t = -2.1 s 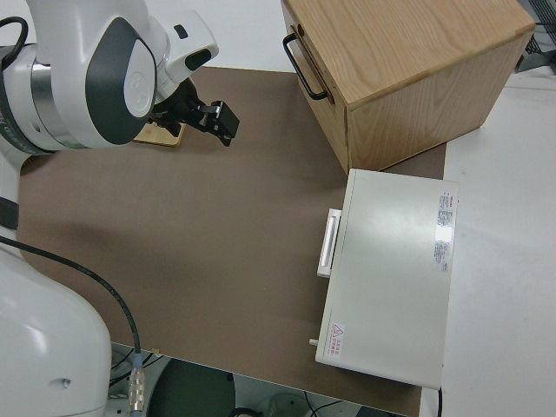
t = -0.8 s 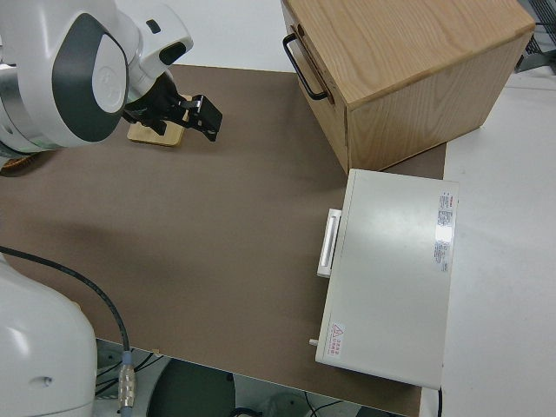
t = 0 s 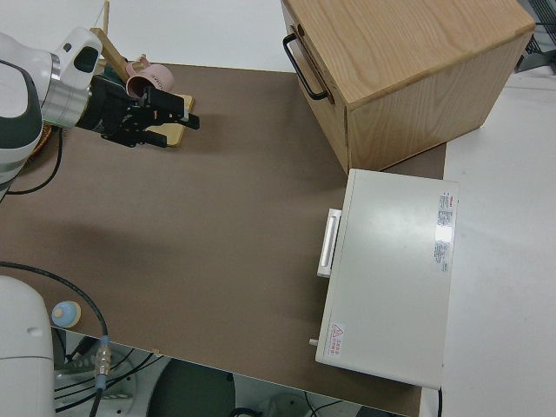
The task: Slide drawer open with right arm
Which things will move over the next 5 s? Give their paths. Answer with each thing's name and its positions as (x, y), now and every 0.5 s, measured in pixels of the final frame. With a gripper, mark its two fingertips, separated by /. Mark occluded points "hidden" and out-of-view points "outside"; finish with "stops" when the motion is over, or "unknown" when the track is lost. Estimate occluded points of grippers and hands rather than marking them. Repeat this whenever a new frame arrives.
wooden drawer with black handle: (375, 46) (375, 46) (375, 46) (375, 46) (375, 46) (375, 46) (375, 46) (375, 46) (375, 46) (373, 47) (359, 53)
robot's right gripper: (199, 125)/(168, 143) (193, 109)/(179, 136) (202, 106)/(203, 134) (198, 97)/(208, 125) (212, 87)/(223, 112) (239, 72)/(248, 99) (276, 55)/(283, 82) (298, 54)/(302, 77) (305, 56)/(307, 73) (307, 63)/(308, 68) (290, 70)/(291, 75)

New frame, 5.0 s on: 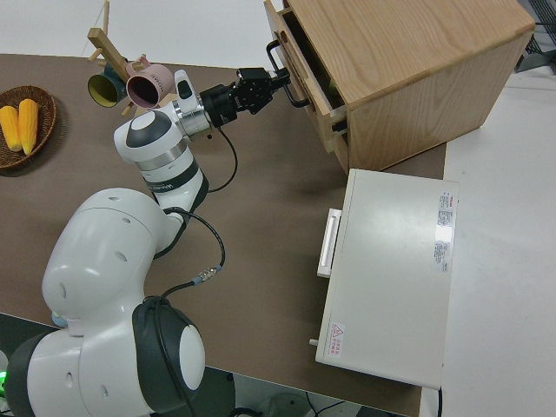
wooden drawer with black handle: (359, 53) (324, 68) (290, 83) (262, 96) (258, 98) stops
small green box: (339, 81) (306, 95) (273, 109) (246, 120) (243, 122) stops
robot's right gripper: (290, 70)/(291, 75) (249, 90)/(250, 94) (209, 109)/(211, 113) (187, 120)/(188, 124) (183, 122)/(185, 127) (162, 119)/(167, 131) (154, 115)/(162, 134) (149, 125)/(153, 144) (139, 125)/(130, 143) (159, 112)/(134, 125) (182, 111)/(140, 117)

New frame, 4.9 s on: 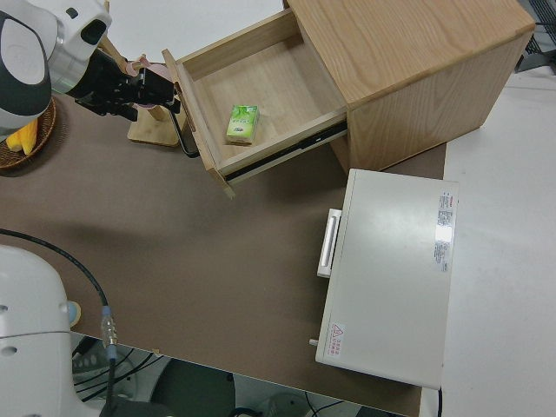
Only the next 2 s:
robot's right gripper: (178, 109)/(138, 117) (213, 127)/(165, 130) (234, 139)/(183, 138) (240, 143)/(189, 139) (240, 144)/(190, 141)

